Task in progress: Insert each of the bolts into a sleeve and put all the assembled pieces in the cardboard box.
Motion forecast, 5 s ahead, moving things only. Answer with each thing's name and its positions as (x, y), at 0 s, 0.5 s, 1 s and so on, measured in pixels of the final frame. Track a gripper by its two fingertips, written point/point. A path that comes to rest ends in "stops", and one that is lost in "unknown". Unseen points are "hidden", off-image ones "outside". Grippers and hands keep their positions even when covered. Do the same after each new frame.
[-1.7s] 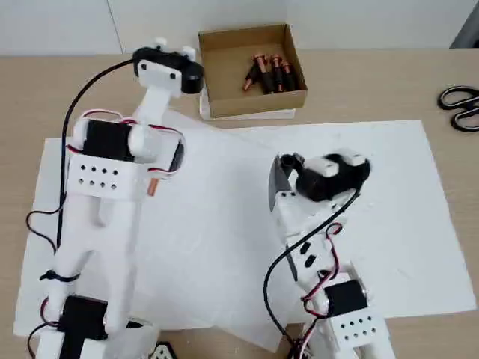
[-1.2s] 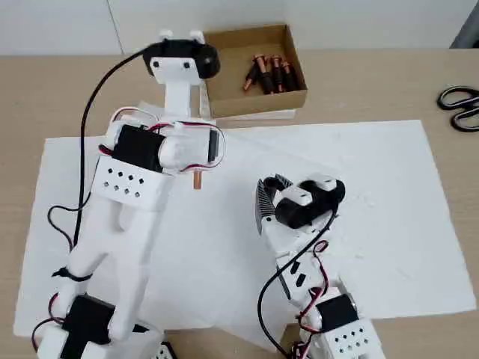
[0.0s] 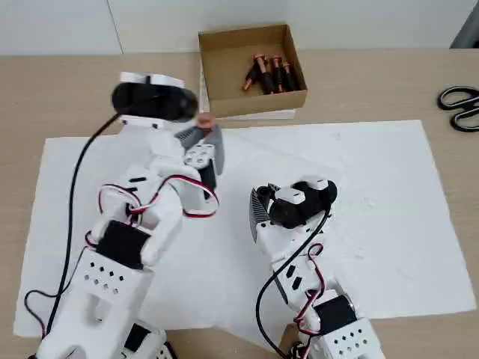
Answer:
copper bolt: (207, 133) (223, 144) (240, 155) (244, 161) (245, 165) (246, 171) (246, 176) (248, 178) (249, 184) (246, 197) (246, 205)
black sleeve: (263, 197) (256, 200) (249, 204) stops
left gripper: (200, 126)/(214, 125) (217, 136)/(231, 137) (234, 146)/(249, 149) (238, 152)/(253, 155) (239, 156)/(253, 159) (239, 161)/(254, 165) (239, 166)/(255, 170) (242, 169)/(257, 173) (243, 176)/(258, 180) (234, 187)/(252, 196) (207, 181)/(237, 203)
right gripper: (254, 190)/(269, 185) (247, 194)/(263, 189) (240, 199)/(256, 193) (238, 200)/(254, 194) stops

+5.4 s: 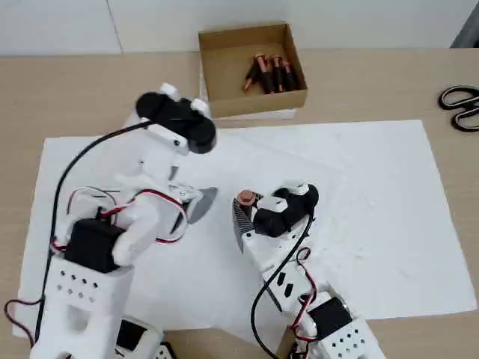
copper bolt: (246, 205) (272, 176) (268, 100) (250, 74) hidden hidden hidden (239, 96) hidden hidden hidden
black sleeve: (247, 206) (272, 179) (268, 104) (250, 76) hidden hidden hidden (239, 97) hidden hidden hidden
left gripper: (178, 167)/(218, 188) (81, 198)/(128, 199) (50, 219)/(101, 213) (48, 229)/(99, 222) stops
right gripper: (236, 200)/(254, 194) (262, 172)/(279, 168) (259, 100)/(275, 96) (241, 72)/(257, 69) (237, 71)/(254, 68) (235, 72)/(258, 68) (236, 55)/(267, 49) (238, 27)/(274, 22) (257, 14)/(302, 8) (284, 17)/(341, 10) (300, 68)/(363, 60)

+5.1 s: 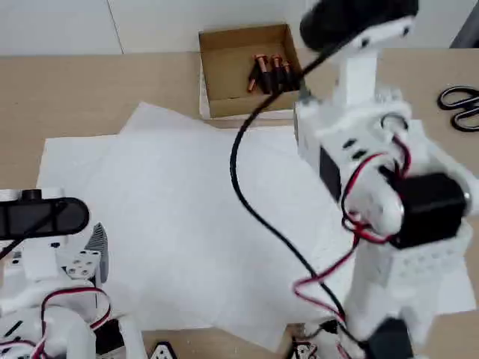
left gripper: (49, 228)/(100, 222) (51, 215)/(103, 210) (89, 216)/(132, 204) (114, 220)/(154, 211) (130, 226)/(168, 220) (136, 233)/(172, 227) stops
right gripper: (303, 81)/(366, 72) (297, 192)/(344, 185) (298, 190)/(344, 189) (297, 196)/(339, 195) (296, 208)/(333, 204) (295, 217)/(332, 213) stops

